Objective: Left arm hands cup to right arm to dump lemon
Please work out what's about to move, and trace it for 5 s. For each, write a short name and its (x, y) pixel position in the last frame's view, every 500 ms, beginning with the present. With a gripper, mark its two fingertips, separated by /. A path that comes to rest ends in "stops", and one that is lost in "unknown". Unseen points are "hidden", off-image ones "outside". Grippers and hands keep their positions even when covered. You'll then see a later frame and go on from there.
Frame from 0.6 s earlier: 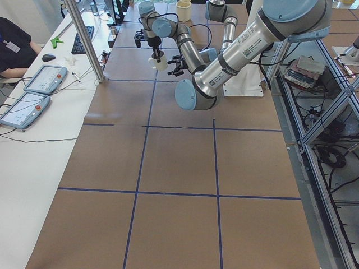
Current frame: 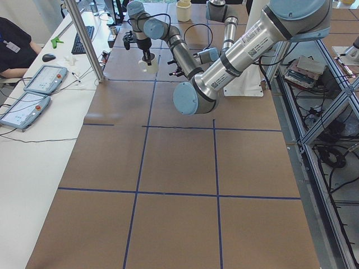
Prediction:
white cup with handle: (150, 64) (148, 82) (146, 101) (150, 115) (156, 128) (162, 140) hidden hidden hidden hidden hidden
robot's left gripper: (152, 64)/(152, 63) (139, 82)/(139, 81) (139, 103)/(139, 102) (152, 123)/(152, 122) (160, 137)/(160, 136) (162, 145)/(162, 144) (162, 148)/(164, 140) (149, 155)/(156, 141) (157, 187)/(162, 168) (169, 195)/(171, 174) (169, 197)/(172, 177)
robot's right gripper: (169, 75)/(168, 65) (167, 73)/(165, 63) (156, 68)/(155, 60) (147, 59)/(146, 52) (148, 40)/(147, 34) (151, 30)/(149, 25) (151, 25)/(149, 19) (158, 11)/(156, 6) (173, 3)/outside (181, 1)/outside (184, 2)/outside

